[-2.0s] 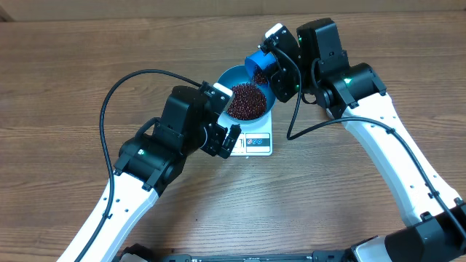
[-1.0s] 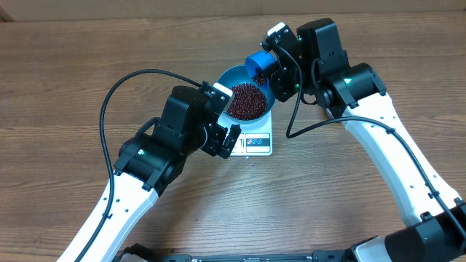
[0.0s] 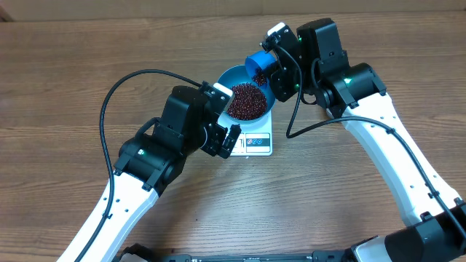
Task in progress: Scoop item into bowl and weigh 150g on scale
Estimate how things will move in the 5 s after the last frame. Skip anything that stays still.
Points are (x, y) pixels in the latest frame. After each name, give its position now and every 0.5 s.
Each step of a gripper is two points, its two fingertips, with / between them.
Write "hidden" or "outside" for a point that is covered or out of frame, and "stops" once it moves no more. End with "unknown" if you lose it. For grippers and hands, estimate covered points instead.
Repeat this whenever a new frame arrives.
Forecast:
blue plastic scoop: (267, 68) (266, 68) (265, 67) (265, 67) (265, 67) (264, 65) (263, 63) (262, 61) (277, 47) (303, 50) (334, 73)
robot's right gripper: (268, 72)/(268, 72) (269, 71)/(269, 71) (268, 71)/(268, 71) (268, 72)/(268, 72) (269, 72)/(269, 72) (268, 70)/(268, 70) (268, 70)/(268, 70) (268, 69)/(268, 69) (270, 55)/(270, 55) (330, 41)/(330, 41) (361, 65)/(361, 65)

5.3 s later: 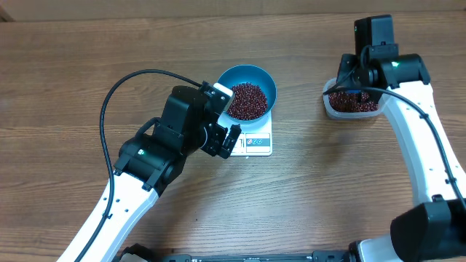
blue plastic scoop: (355, 88) (353, 91) (351, 94) (352, 95) (355, 95) (356, 96) (356, 97) (358, 94) (366, 90) (362, 82) (340, 65)
robot's right gripper: (356, 74)/(356, 74) (350, 84)/(350, 84) (349, 86)/(349, 86) (356, 89)/(356, 89) (361, 86)/(361, 86) (358, 86)/(358, 86) (346, 90)/(346, 90) (360, 83)/(360, 83) (366, 82)/(366, 82) (366, 78)/(366, 78) (347, 64)/(347, 64)

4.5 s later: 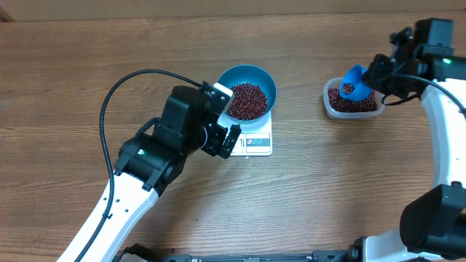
blue plastic scoop: (362, 82) (340, 65) (296, 70) (271, 71) (263, 70) (263, 70) (264, 70) (264, 70) (267, 67) (300, 57) (378, 62)
robot's right gripper: (366, 78)/(366, 78) (347, 64)/(347, 64) (299, 69)/(299, 69) (272, 74)/(272, 74) (271, 74)/(271, 74) (268, 75)/(268, 75) (267, 76)/(267, 76) (267, 76)/(267, 76) (267, 76)/(267, 76) (297, 53)/(297, 53) (386, 62)/(386, 62)

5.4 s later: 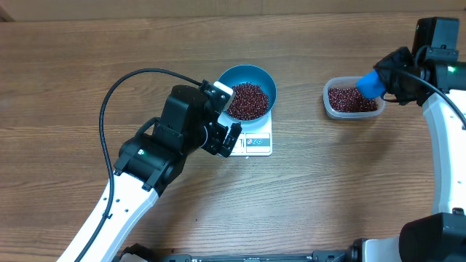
blue plastic scoop: (376, 83) (375, 89) (368, 94) (363, 96) (360, 99) (355, 104) stops
robot's right gripper: (385, 76)/(385, 76) (388, 79)/(388, 79) (373, 84)/(373, 84) (363, 67)/(375, 99) (362, 69)/(376, 103) (367, 101)/(386, 132) (367, 115)/(389, 144) (367, 118)/(398, 135) (393, 85)/(437, 108) (391, 82)/(435, 105) (391, 82)/(435, 104)

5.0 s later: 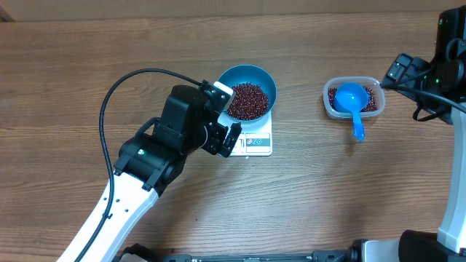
robot's left gripper: (204, 106)/(238, 126) (203, 107)/(238, 127) (192, 126)/(227, 146) (177, 157)/(211, 176) (176, 168)/(209, 186) (163, 164)/(199, 179) (147, 146)/(187, 156) (140, 144)/(181, 153) (143, 150)/(182, 159) stops

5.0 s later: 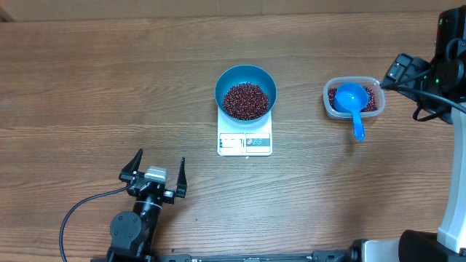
robot's left gripper: (143, 150)/(182, 159) (143, 150)/(182, 159) (143, 150)/(182, 159) (143, 150)/(182, 159) (132, 151)/(172, 156) (122, 153)/(162, 154) (122, 153)/(162, 154) (122, 153)/(162, 154) (112, 157)/(150, 150) stops

